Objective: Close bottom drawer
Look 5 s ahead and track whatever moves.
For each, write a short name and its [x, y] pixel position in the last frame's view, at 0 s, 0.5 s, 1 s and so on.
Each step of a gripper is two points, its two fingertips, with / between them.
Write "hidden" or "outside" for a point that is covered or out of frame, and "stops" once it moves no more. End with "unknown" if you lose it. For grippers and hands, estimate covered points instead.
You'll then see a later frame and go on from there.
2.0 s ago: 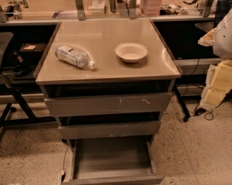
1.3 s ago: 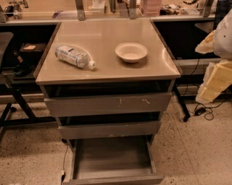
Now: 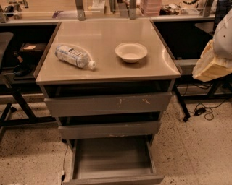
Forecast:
robot gripper with yellow padded fingers: [193, 72]/[195, 77] [187, 102]/[189, 107] [181, 129]/[183, 134] [176, 149]/[178, 154] [169, 170]/[170, 175] [157, 184]/[159, 184] outside outside outside [138, 184]/[140, 184] [138, 184]/[140, 184]

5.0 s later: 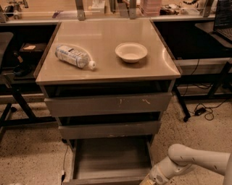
gray wooden drawer: [113, 160] [113, 160] [113, 160] [113, 159] [113, 159] [112, 155] [112, 152] [112, 151] [112, 151] [112, 146] [111, 139]
robot gripper with yellow padded fingers: [138, 184]/[140, 184] [137, 184]/[139, 184] [137, 184]/[138, 184] [135, 183]/[136, 184] [133, 181]/[134, 184] [132, 178]/[134, 181] [133, 177]/[134, 181] [133, 176]/[134, 180] [132, 175]/[133, 177] [131, 167]/[132, 170] [130, 158]/[131, 160]

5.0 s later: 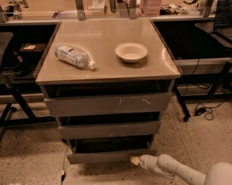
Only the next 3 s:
gray wooden drawer: [111, 139] [111, 136] [111, 133] stops
robot gripper with yellow padded fingers: [130, 158]/[131, 160] [130, 154]/[131, 157] [130, 151]/[131, 153] [130, 148]/[131, 150] [130, 146]/[131, 149] [133, 147]/[134, 149] [142, 150]/[143, 152]

